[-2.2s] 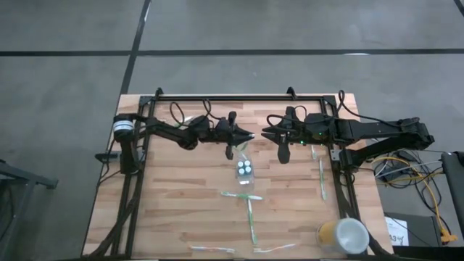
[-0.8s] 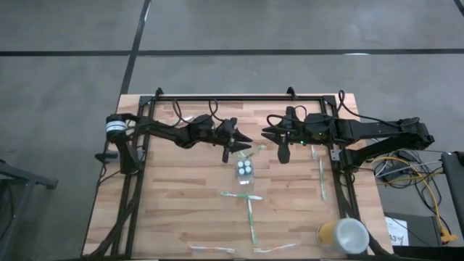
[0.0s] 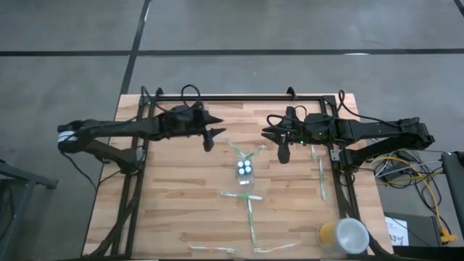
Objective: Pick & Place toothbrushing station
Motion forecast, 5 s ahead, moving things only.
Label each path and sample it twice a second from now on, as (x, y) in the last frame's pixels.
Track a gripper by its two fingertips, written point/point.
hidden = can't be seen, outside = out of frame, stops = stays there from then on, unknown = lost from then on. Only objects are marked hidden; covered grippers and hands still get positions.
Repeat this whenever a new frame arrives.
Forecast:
robot's left gripper: (222, 119)/(225, 127) (190, 119)/(197, 123) (165, 124)/(173, 125) (154, 129)/(163, 128) (156, 126)/(165, 126) (159, 128)/(166, 130) (158, 122)/(165, 125) (159, 127)/(166, 130) (159, 129)/(166, 131) (163, 132)/(165, 132) (166, 129)/(166, 129)

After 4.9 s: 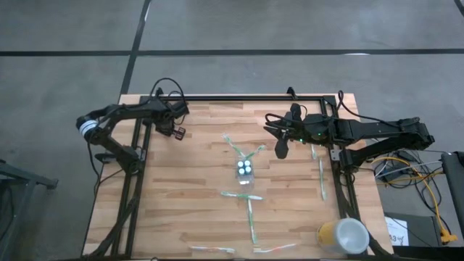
green and white toothbrush: hidden (179, 104) (185, 110) (194, 121) (204, 131) (213, 139) (221, 142) (227, 139) (229, 136) (229, 138) (228, 140)
robot's left gripper: (166, 131)/(166, 131) (167, 122)/(167, 123) (185, 109)/(185, 109) (201, 113)/(201, 113) (206, 129)/(206, 129) (211, 137)/(211, 137) (224, 143)/(224, 143) (225, 136)/(225, 137) (226, 135)/(226, 135) (226, 138)/(226, 138) (226, 139)/(226, 140)
robot's right gripper: (264, 127)/(265, 125) (264, 127)/(265, 125) (264, 127)/(265, 125) (264, 127)/(265, 125) (264, 127)/(265, 125) (264, 127)/(265, 125) (264, 127)/(265, 124) (260, 125)/(261, 122) (248, 133)/(249, 130) (247, 134)/(247, 131) (245, 137)/(246, 134)

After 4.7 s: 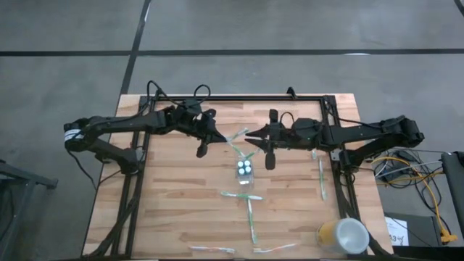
robot's right gripper: (245, 139)/(246, 135) (247, 133)/(248, 129) (246, 131)/(248, 127) (245, 132)/(248, 123) (242, 136)/(245, 126) (238, 133)/(240, 125) (240, 131)/(242, 124) (240, 130)/(242, 124) (241, 131)/(241, 129) stops

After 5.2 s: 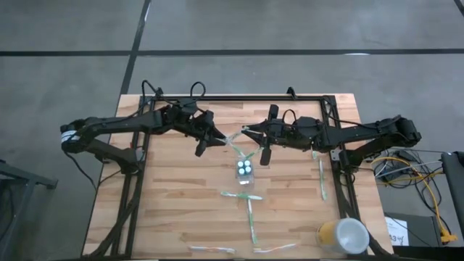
green and white toothbrush: (231, 138) (236, 130) (242, 122) (243, 118) (237, 118) (231, 118) (231, 118) (231, 117) (228, 118) stops
robot's left gripper: (226, 138)/(225, 143) (218, 132)/(217, 138) (214, 116)/(214, 123) (215, 123)/(215, 129) (196, 109)/(196, 115) (207, 111)/(206, 118) (208, 110)/(206, 117) (209, 120)/(207, 127) (208, 114)/(206, 121) (208, 112)/(206, 118) (208, 115)/(207, 117)
robot's right gripper: (242, 130)/(243, 128) (246, 124)/(247, 122) (253, 117)/(254, 114) (262, 112)/(263, 109) (256, 116)/(256, 113) (250, 117)/(251, 114) (251, 116)/(252, 113) (252, 115)/(252, 113) (249, 117)/(250, 115) (246, 119)/(247, 117) (246, 119)/(247, 117)

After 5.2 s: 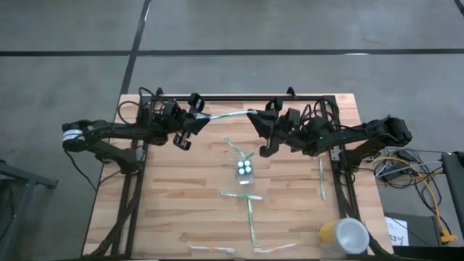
green and white toothbrush: (226, 115) (230, 121) (233, 128) (236, 136) (226, 138) (223, 145) (226, 151) (228, 146) (228, 144) (229, 148) (230, 151)
robot's left gripper: (208, 114)/(208, 116) (209, 115)/(208, 117) (221, 124)/(220, 126) (227, 131)/(227, 132) (222, 134)/(222, 135) (218, 140)/(218, 141) (222, 148)/(222, 149) (224, 142)/(224, 143) (221, 139)/(221, 140) (223, 144)/(223, 145) (225, 149)/(225, 151)
robot's right gripper: (248, 112)/(248, 111) (248, 119)/(249, 116) (257, 142)/(257, 136) (276, 142)/(276, 139) (276, 143)/(275, 140) (276, 143)/(275, 140) (276, 143)/(275, 140) (275, 145)/(274, 142) stops

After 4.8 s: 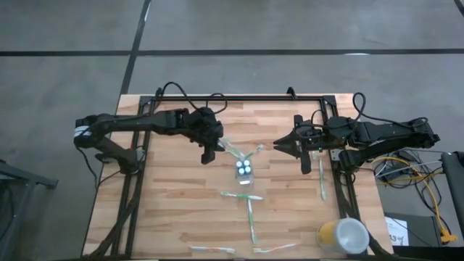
robot's left gripper: (224, 148)/(224, 149) (227, 148)/(227, 151) (227, 147)/(227, 153) (227, 148)/(227, 152) (227, 149)/(227, 150) (228, 154)/(228, 155) (228, 154)/(228, 156) (228, 154)/(228, 159) (228, 150)/(228, 157) (233, 138)/(232, 146) (219, 122)/(218, 132)

